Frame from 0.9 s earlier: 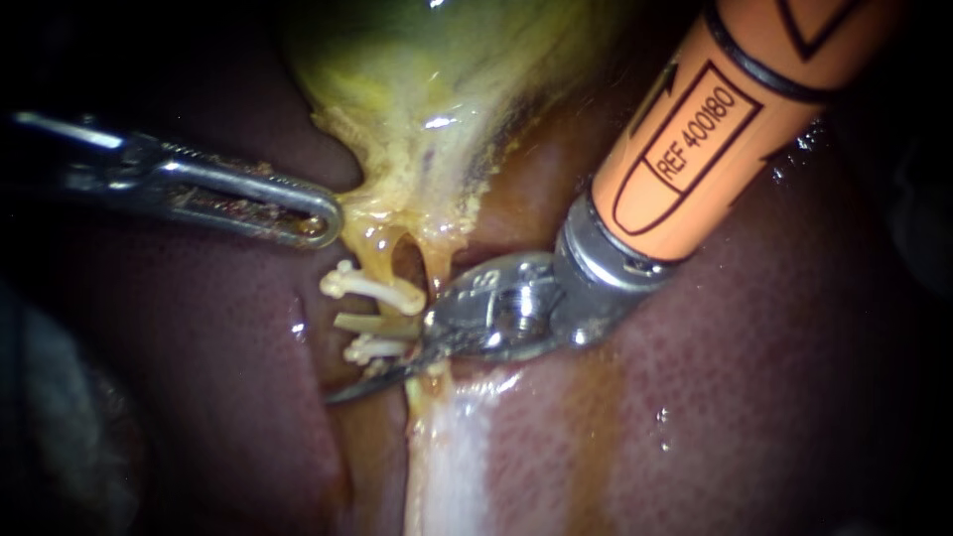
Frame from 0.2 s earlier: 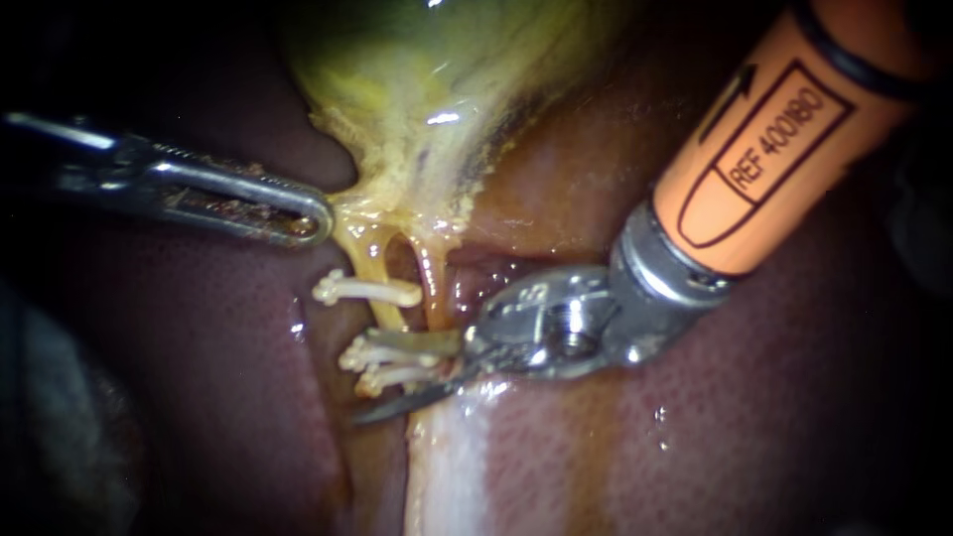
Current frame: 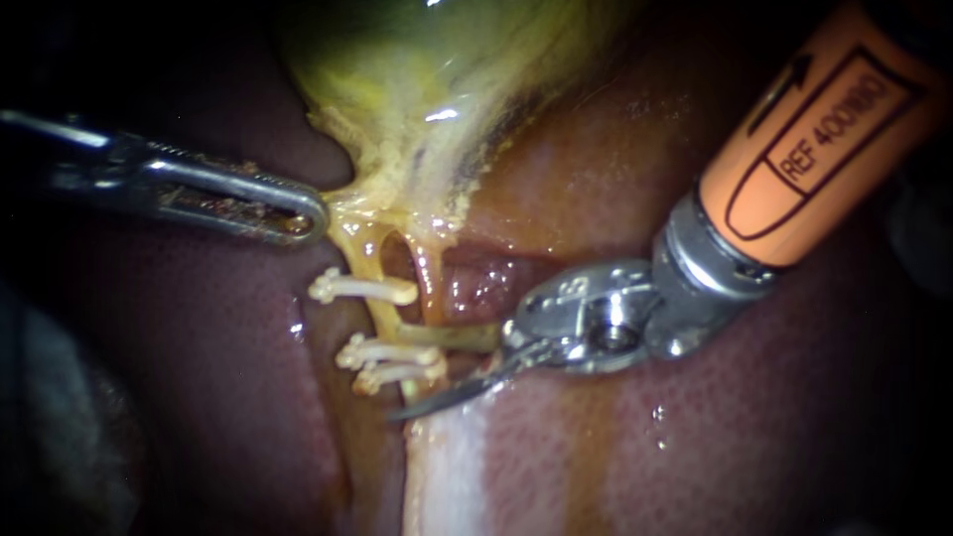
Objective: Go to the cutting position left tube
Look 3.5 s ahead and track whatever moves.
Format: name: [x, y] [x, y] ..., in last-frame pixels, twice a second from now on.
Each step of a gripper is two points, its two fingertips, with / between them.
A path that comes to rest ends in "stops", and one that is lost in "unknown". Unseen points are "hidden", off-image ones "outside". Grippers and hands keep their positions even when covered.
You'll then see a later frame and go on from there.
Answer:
yellowish tube with white clips: [386, 314] [383, 313] [382, 311] [381, 311] [375, 312] [368, 313] [358, 314] [351, 314]
right gripper: [396, 329]/[387, 417] [416, 315]/[408, 398] [409, 294]/[412, 371] [392, 289]/[376, 364] [348, 298]/[327, 371] [309, 306]/[290, 377] [283, 308]/[269, 382] [265, 310]/[256, 387]

